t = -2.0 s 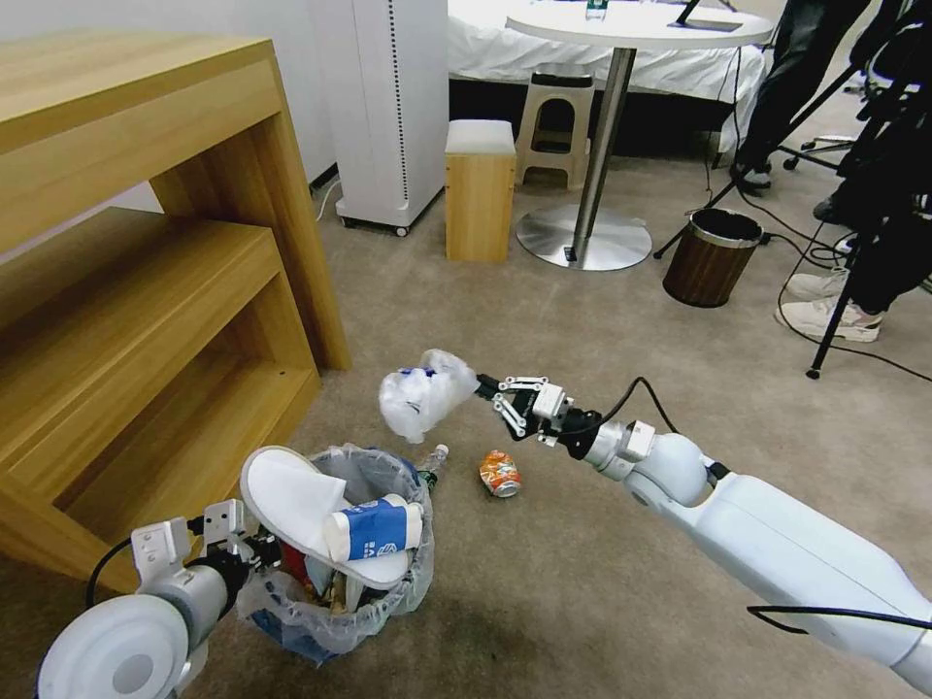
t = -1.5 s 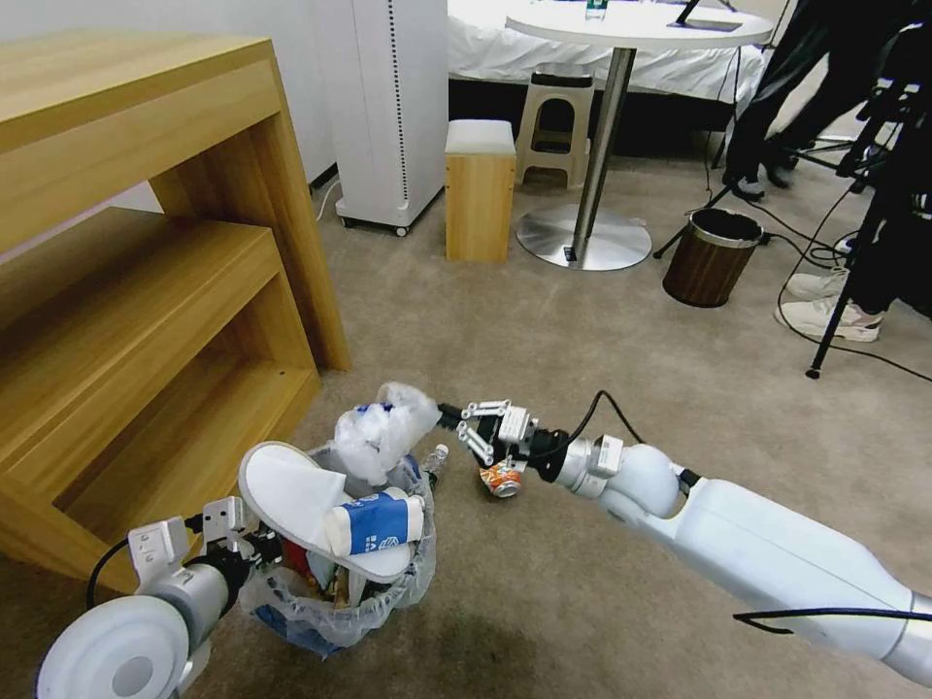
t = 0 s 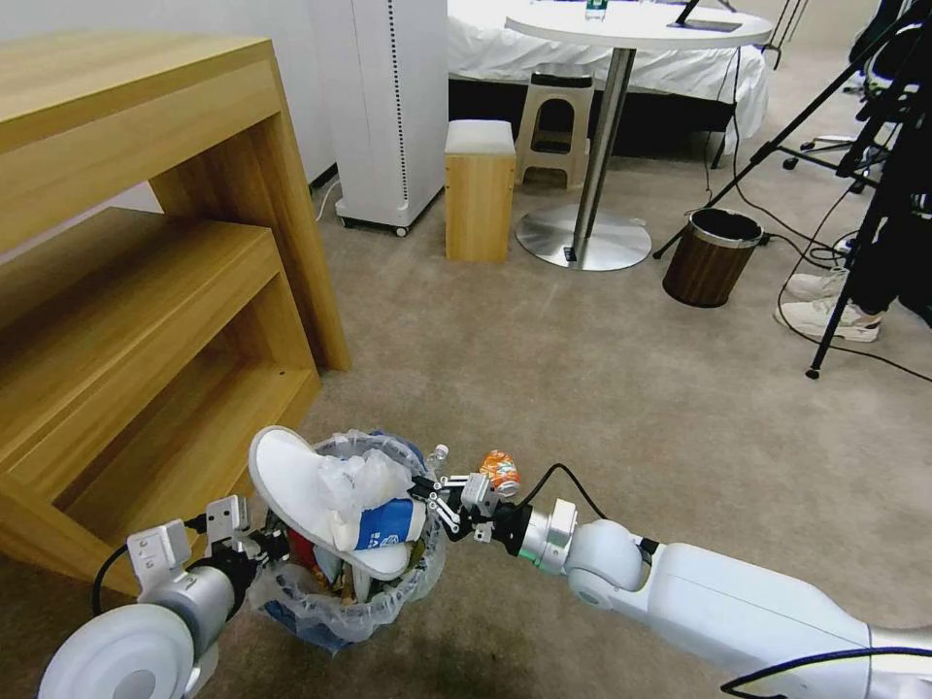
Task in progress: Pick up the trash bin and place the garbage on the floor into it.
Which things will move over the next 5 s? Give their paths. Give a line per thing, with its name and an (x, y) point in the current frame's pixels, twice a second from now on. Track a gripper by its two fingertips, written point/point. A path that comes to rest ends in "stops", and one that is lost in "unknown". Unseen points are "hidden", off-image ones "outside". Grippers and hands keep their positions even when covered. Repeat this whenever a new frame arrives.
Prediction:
blue trash bin with plastic liner: (347, 539) (348, 537) (349, 535) (347, 532) (345, 536) (344, 539) (350, 535) (354, 532) (356, 532) stops
crumpled white plastic bag: (364, 479) (364, 476) (364, 475) (366, 482) (371, 486) (371, 488) (376, 485) (380, 483) stops
robot's right gripper: (397, 481)/(397, 481) (401, 479)/(401, 479) (400, 467)/(384, 494) (411, 455)/(377, 513) (420, 442)/(383, 500) (459, 365)/(413, 409) (598, 388)/(551, 421) (613, 434)/(571, 465) (609, 430)/(574, 464) (585, 443)/(561, 480) (563, 443)/(545, 484)

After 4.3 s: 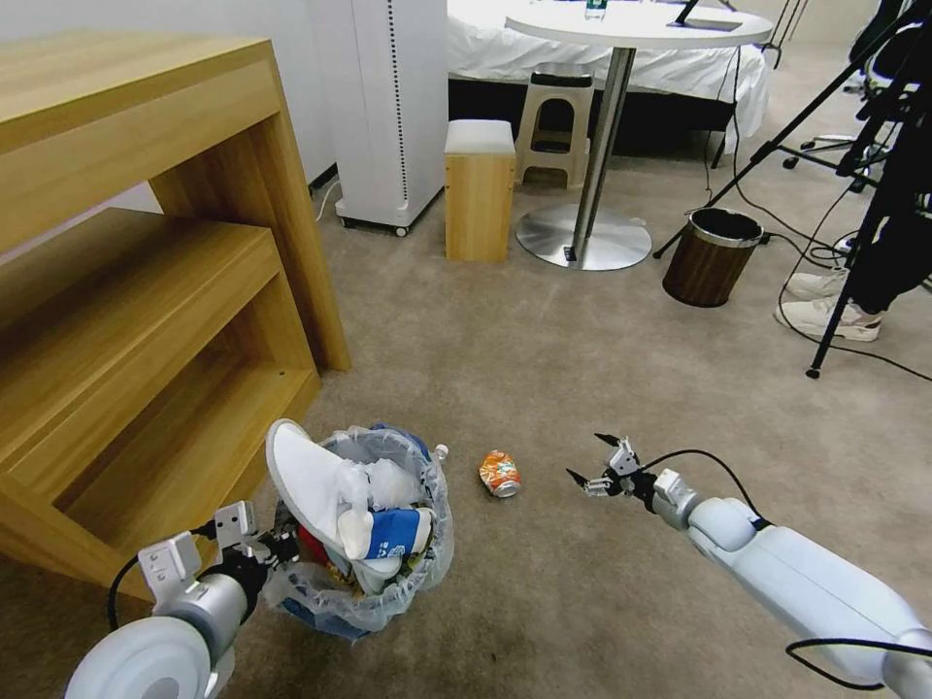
robot's right gripper: (597, 435)/(568, 470) (570, 444)/(550, 484) (537, 441)/(521, 483) (510, 453)/(497, 495) (519, 462)/(507, 503) (515, 479)/(509, 501) (511, 490)/(511, 490) (512, 474)/(508, 486) (522, 457)/(510, 492) (537, 448)/(519, 483) (558, 450)/(535, 474)

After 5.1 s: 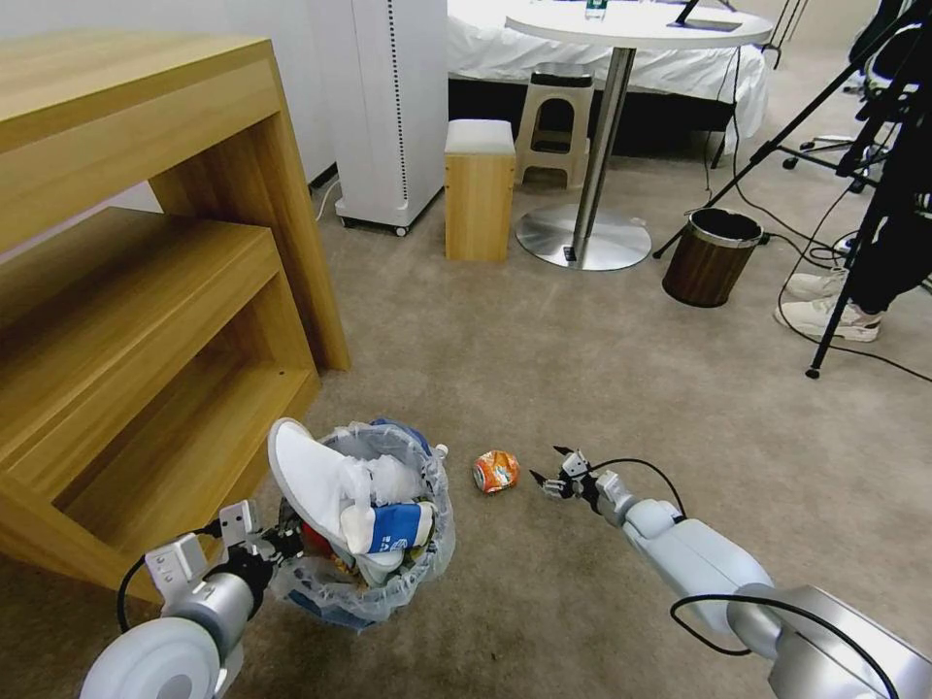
robot's right gripper: (555, 447)/(531, 470) (535, 445)/(513, 464) (536, 452)/(514, 469) (528, 458)/(517, 467) (522, 464)/(522, 464) (528, 457)/(513, 471) (530, 448)/(502, 478) (523, 453)/(497, 480) (513, 464)/(504, 475) (511, 468)/(504, 476) (510, 473)/(507, 476)

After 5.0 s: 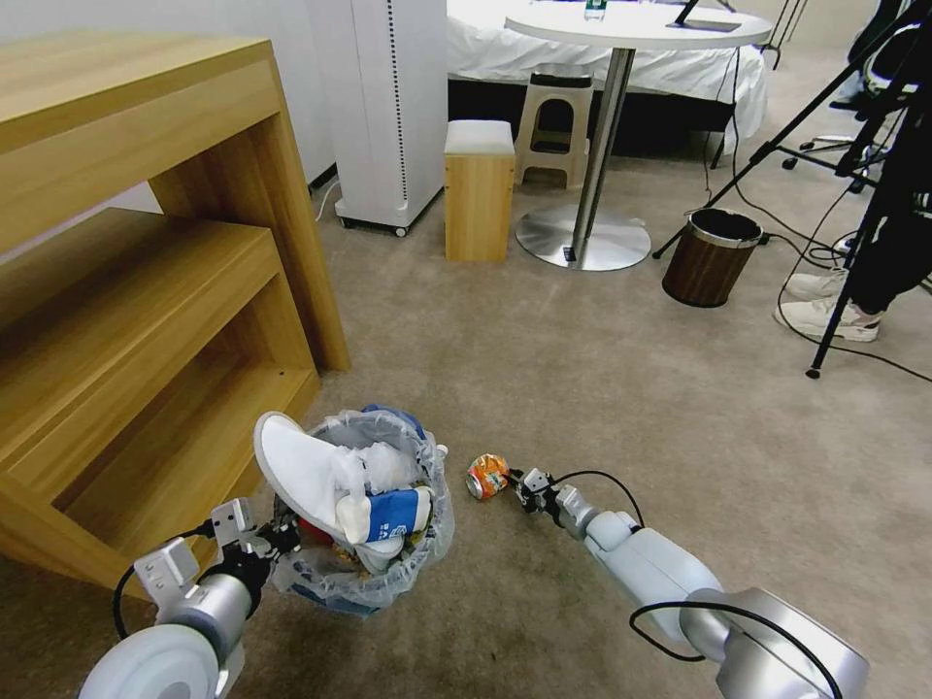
blue trash bin with plastic liner: (363, 510) (356, 514) (350, 519) (343, 527) (328, 539) (321, 539) (328, 532) (336, 529) stops
crumpled white plastic bag: (379, 467) (373, 471) (368, 475) (366, 482) (359, 489) (359, 487) (363, 476) (363, 470) stops
crushed orange soda can: (486, 476) (486, 450) (472, 424) (399, 402) (351, 403) (335, 441) (337, 501) (352, 523) (362, 518) (370, 523) (378, 527)
white slipper: (317, 485) (313, 489) (309, 493) (306, 499) (299, 503) (296, 498) (298, 490) (306, 491) (312, 495) (308, 493) (305, 492)
blue and white paper cup: (383, 514) (377, 516) (372, 520) (367, 526) (356, 534) (352, 532) (357, 527) (361, 523) (363, 520) (359, 516) (357, 513)
robot's left gripper: (303, 507)/(303, 507) (299, 510)/(299, 509) (294, 513)/(295, 513) (288, 520)/(288, 520) (270, 525)/(270, 525) (266, 513)/(266, 513) (274, 509)/(275, 509) stops
robot's right gripper: (510, 473)/(507, 476) (505, 450)/(501, 453) (501, 420)/(498, 424) (421, 386)/(419, 393) (395, 380)/(393, 387) (371, 427)/(370, 435) (375, 491)/(373, 498) (389, 506)/(387, 513) (397, 506)/(395, 513) (400, 489)/(389, 519) (402, 437)/(373, 498)

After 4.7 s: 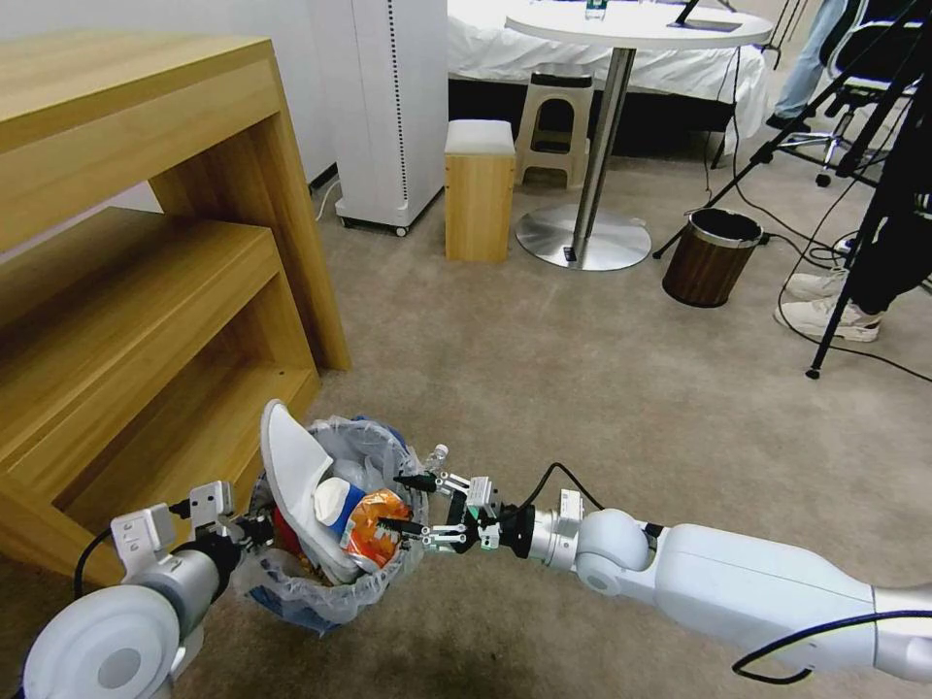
blue trash bin with plastic liner: (333, 524) (337, 525) (341, 526) (329, 510) (320, 504) (322, 502) (324, 500) (324, 500) (322, 501) (315, 500) (281, 492)
crumpled white plastic bag: (358, 467) (360, 467) (363, 467) (349, 453) (340, 447) (341, 446) (343, 445) (343, 445) (341, 445) (333, 444) (297, 443)
crushed orange soda can: (376, 527) (379, 527) (383, 527) (370, 514) (360, 506) (361, 504) (364, 503) (364, 503) (361, 503) (354, 500) (320, 489)
clear plastic bottle with green label: (425, 476) (425, 476) (425, 476) (425, 476) (425, 476) (425, 476) (425, 483) (423, 499) (421, 510) stops
white slipper: (304, 491) (305, 492) (306, 494) (294, 479) (285, 474) (286, 472) (288, 471) (287, 471) (283, 471) (274, 470) (242, 465)
blue and white paper cup: (355, 513) (358, 513) (361, 514) (349, 500) (340, 494) (341, 492) (343, 492) (343, 491) (340, 491) (332, 489) (300, 482)
robot's left gripper: (277, 508)/(277, 508) (278, 515)/(278, 515) (284, 512)/(284, 512) (272, 497)/(272, 497) (262, 493)/(262, 493) (263, 489)/(264, 489) (266, 490)/(266, 490) (265, 490)/(266, 490) (270, 495)/(270, 495) (250, 492)/(250, 492) (220, 489)/(221, 489)
robot's right gripper: (400, 480)/(385, 523) (409, 404)/(375, 461) (509, 356)/(467, 390) (590, 363)/(540, 384) (644, 365)/(589, 377) (669, 354)/(609, 362) (681, 351)/(620, 359) (681, 350)/(623, 359) (624, 335)/(570, 355) (579, 330)/(532, 361) (593, 335)/(546, 367)

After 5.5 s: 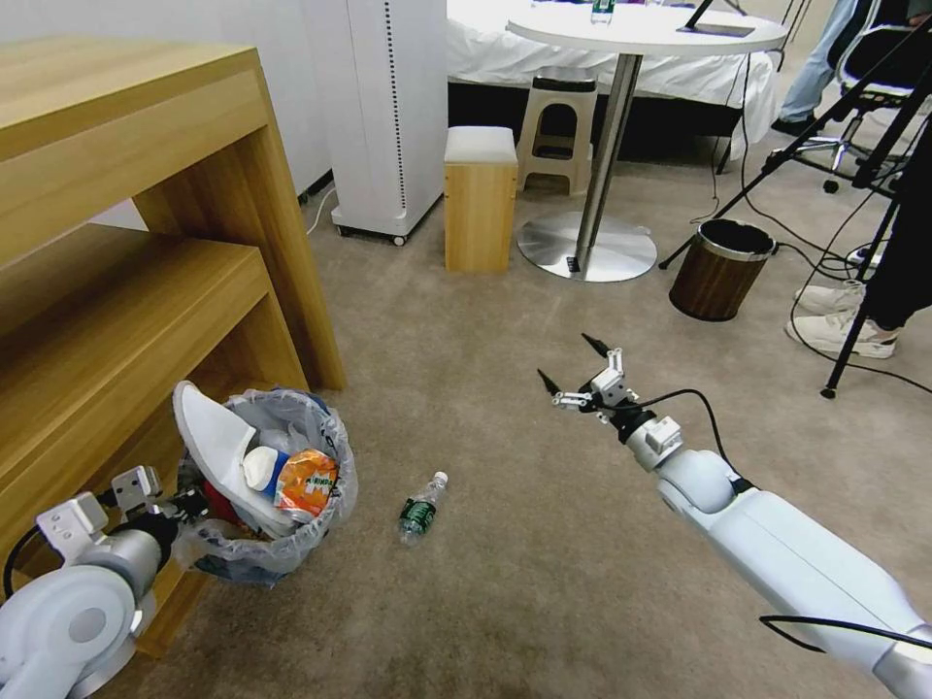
blue trash bin with plastic liner: (266, 486) (271, 486) (278, 487) (284, 488) (291, 489) (299, 486) (306, 479) (310, 475) (314, 470) stops
crumpled white plastic bag: (282, 437) (287, 437) (294, 437) (301, 438) (308, 438) (313, 435) (321, 431) (325, 428) (327, 425) stops
crushed orange soda can: (306, 483) (310, 485) (317, 485) (324, 486) (330, 486) (336, 483) (343, 480) (349, 478) (352, 473) stops
white slipper: (227, 459) (230, 460) (236, 461) (243, 461) (249, 461) (253, 460) (259, 455) (262, 451) stops
blue and white paper cup: (285, 476) (290, 478) (296, 478) (302, 479) (308, 479) (313, 476) (321, 472) (325, 469) (327, 465) stops
robot's left gripper: (206, 484)/(207, 484) (212, 486)/(212, 485) (217, 487)/(217, 487) (225, 489)/(225, 489) (232, 488)/(233, 488) (240, 485)/(240, 485) (244, 481)/(244, 481) (249, 477)/(250, 477) (252, 473)/(252, 473) stops
robot's right gripper: (586, 335)/(540, 371) (502, 372)/(473, 424) (486, 406)/(472, 459) (474, 430)/(468, 478) (458, 446)/(455, 493) (454, 458)/(452, 505) (441, 457)/(439, 503) (432, 466)/(430, 513) (426, 470)/(423, 515) (425, 486)/(423, 507) (422, 499)/(422, 499)

